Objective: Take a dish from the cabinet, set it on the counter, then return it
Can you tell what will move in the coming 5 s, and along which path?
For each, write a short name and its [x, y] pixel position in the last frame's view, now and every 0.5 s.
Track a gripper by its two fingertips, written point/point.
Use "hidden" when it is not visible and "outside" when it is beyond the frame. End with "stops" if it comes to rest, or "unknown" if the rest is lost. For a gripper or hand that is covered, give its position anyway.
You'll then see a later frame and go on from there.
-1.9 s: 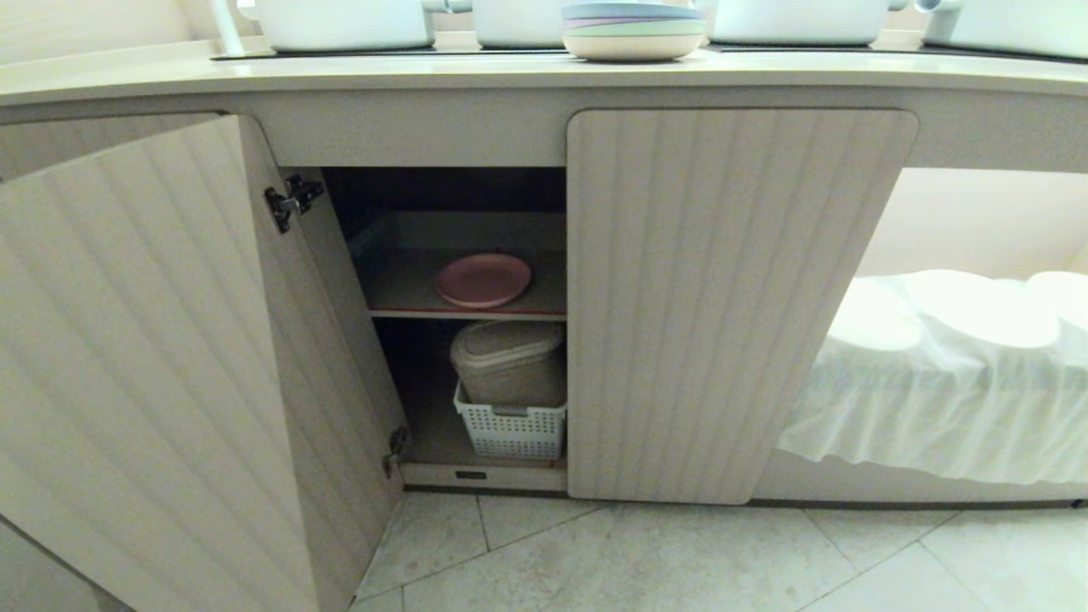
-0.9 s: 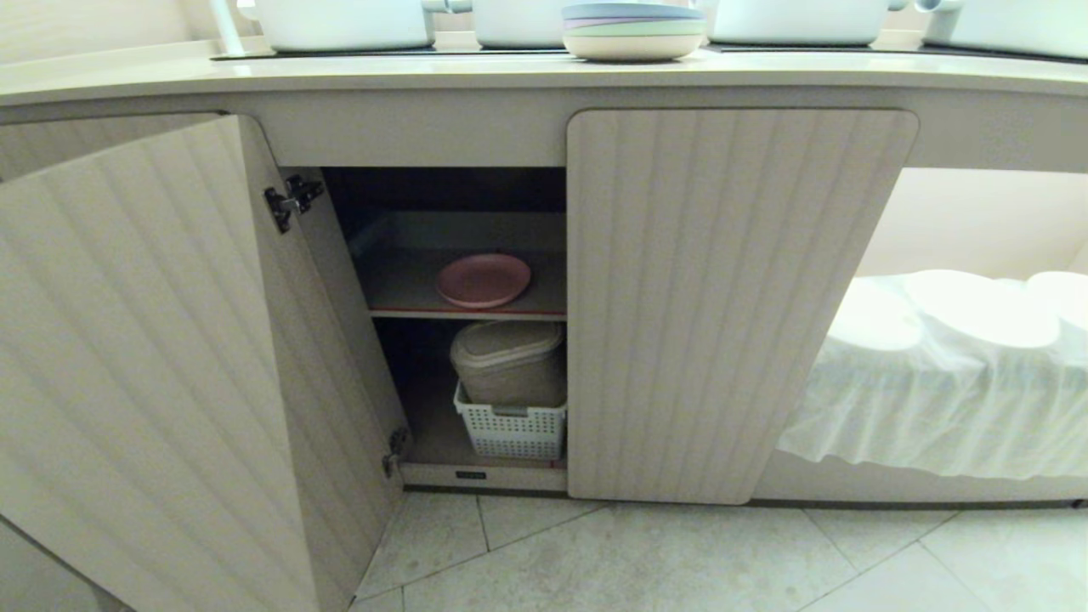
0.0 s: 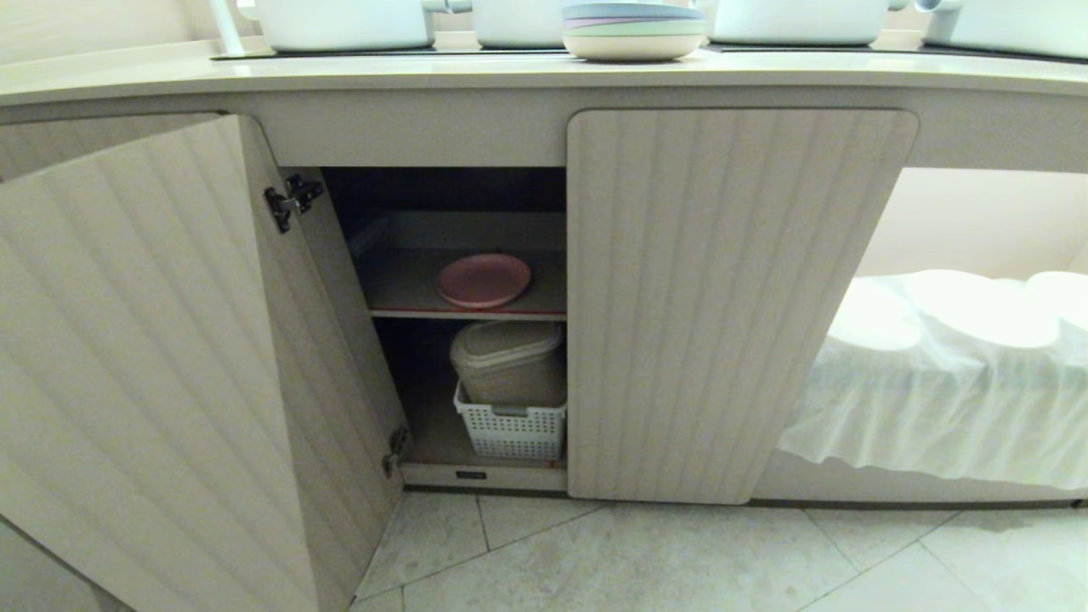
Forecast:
pink plate: [483, 280] [483, 290] [476, 318] [465, 353] [460, 372] [459, 374] [433, 374] [393, 374] [361, 374] stops

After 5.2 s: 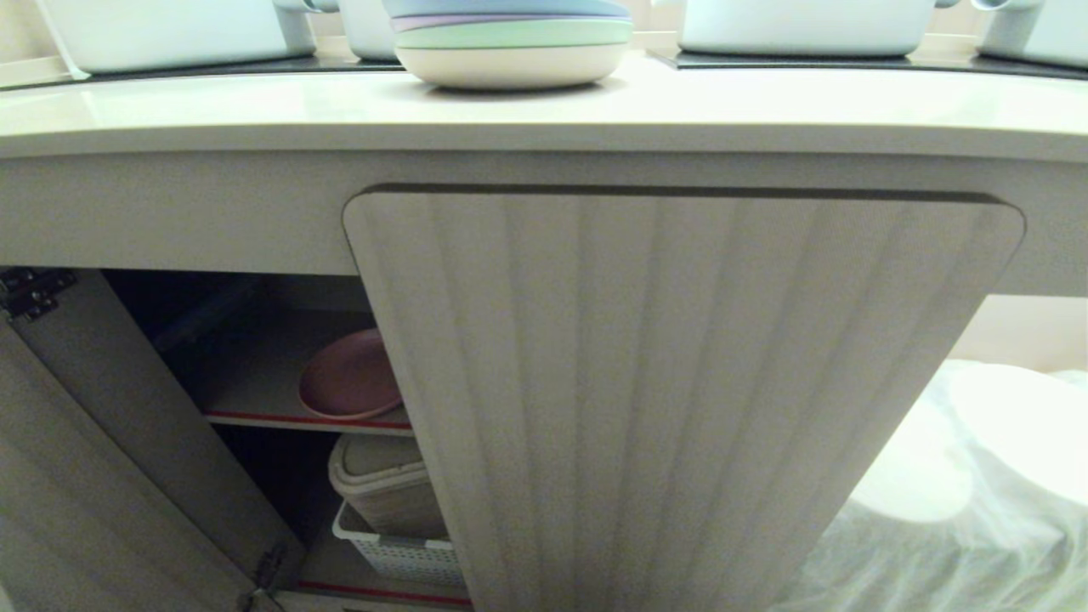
robot's left gripper: outside outside outside [121, 592]/[124, 591] [215, 525]/[218, 524] [282, 472]/[284, 471] [297, 448]/[300, 447] [304, 438]/[306, 437] [303, 441]/[305, 440] [304, 427]/[306, 426] [306, 419]/[309, 418]

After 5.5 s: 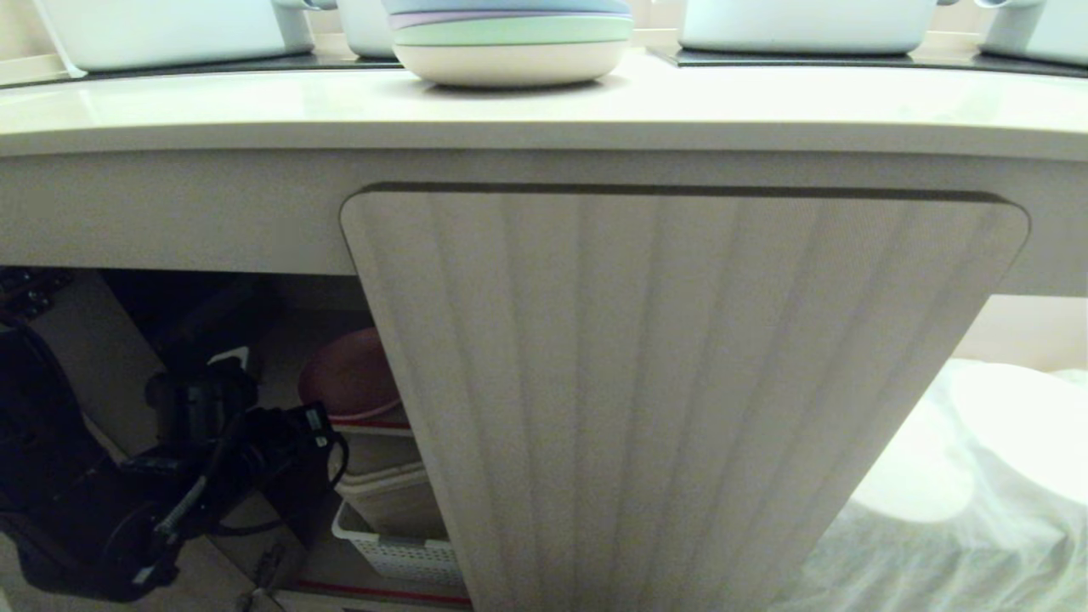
robot's left gripper: [310, 415]/[312, 414] [311, 418]/[313, 417] [312, 414]/[315, 413] [297, 416]/[329, 404] [282, 408]/[342, 386] [266, 413]/[339, 386] [252, 418]/[332, 389] [245, 424]/[326, 393] [259, 418]/[337, 388] [268, 419]/[344, 390] [273, 414]/[348, 387]

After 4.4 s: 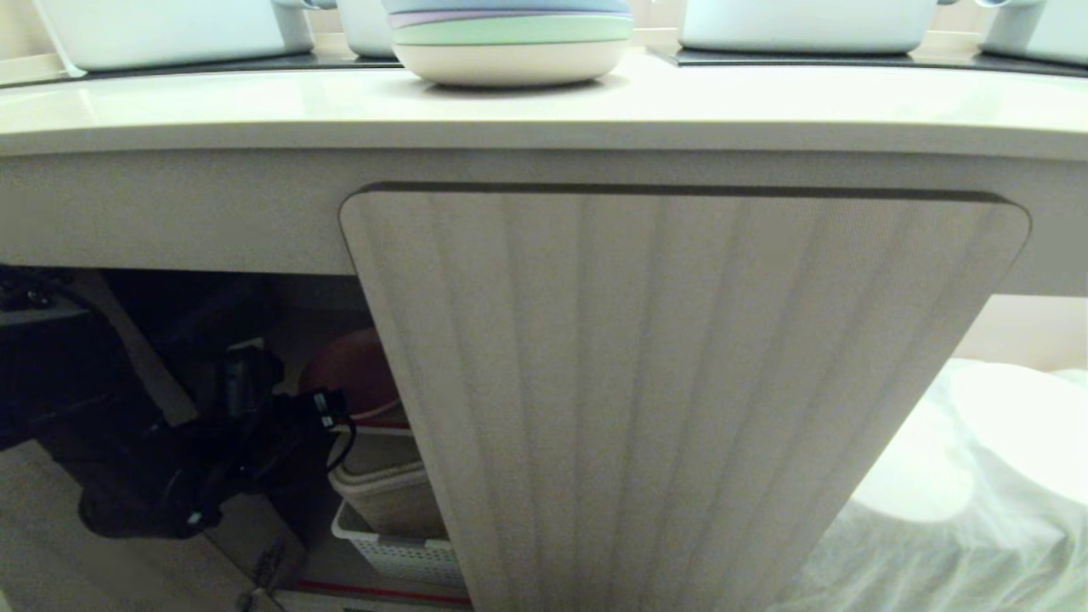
robot's left gripper: [267, 420]/[343, 391] [272, 416]/[347, 388] [277, 410]/[351, 381] [280, 405]/[353, 376] [288, 399]/[359, 370] [292, 404]/[362, 375] [294, 405]/[363, 376] [301, 399]/[359, 375] [329, 384]/[334, 382] stops

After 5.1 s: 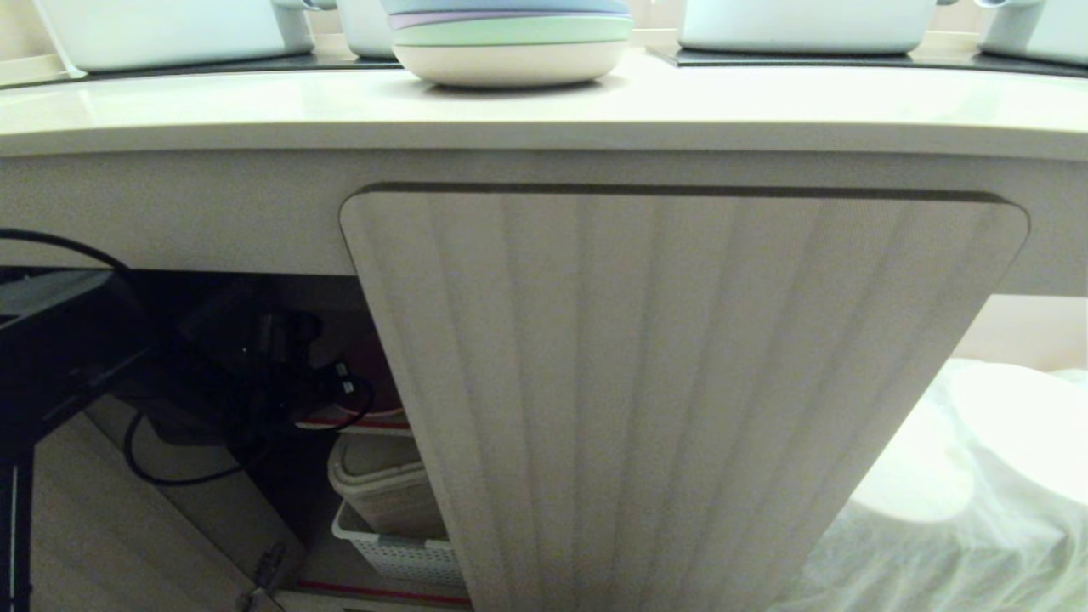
pink plate: [379, 372] [381, 383] [379, 394] [372, 409] [359, 429] [336, 457] [320, 493] [321, 527] [327, 559] [330, 588] [325, 596]
robot's left gripper: [326, 394]/[329, 393] [321, 407]/[324, 405] [312, 418]/[315, 417] [297, 434]/[301, 433] [282, 452]/[285, 450] [243, 478]/[247, 476] [215, 512]/[219, 510] [203, 553]/[207, 551] [209, 592]/[214, 590] outside outside

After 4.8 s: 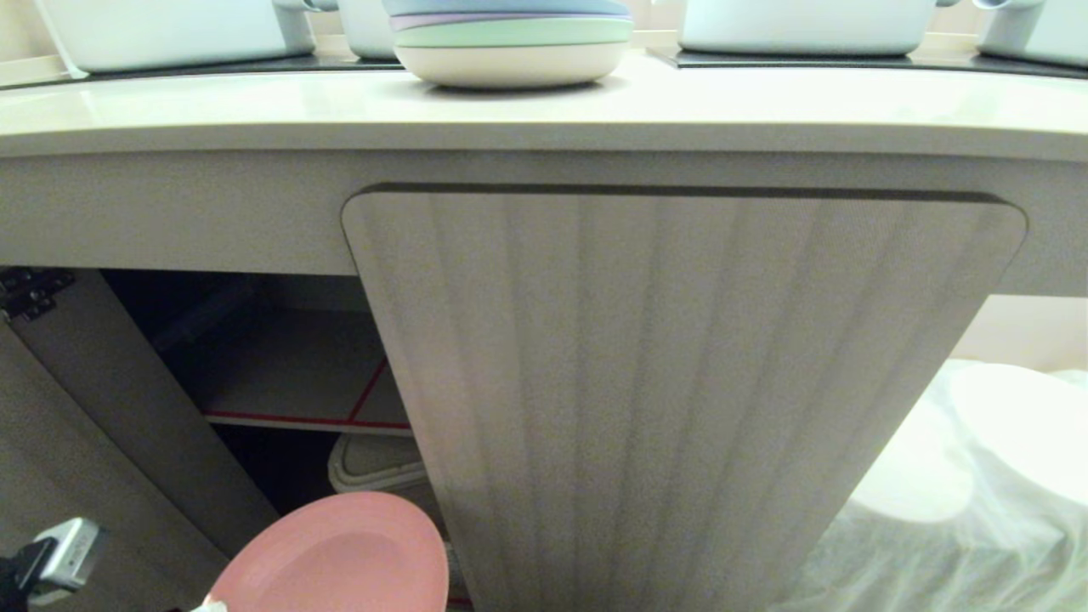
pink plate: [326, 590] [323, 606] hidden hidden hidden [347, 600] [348, 603] stops

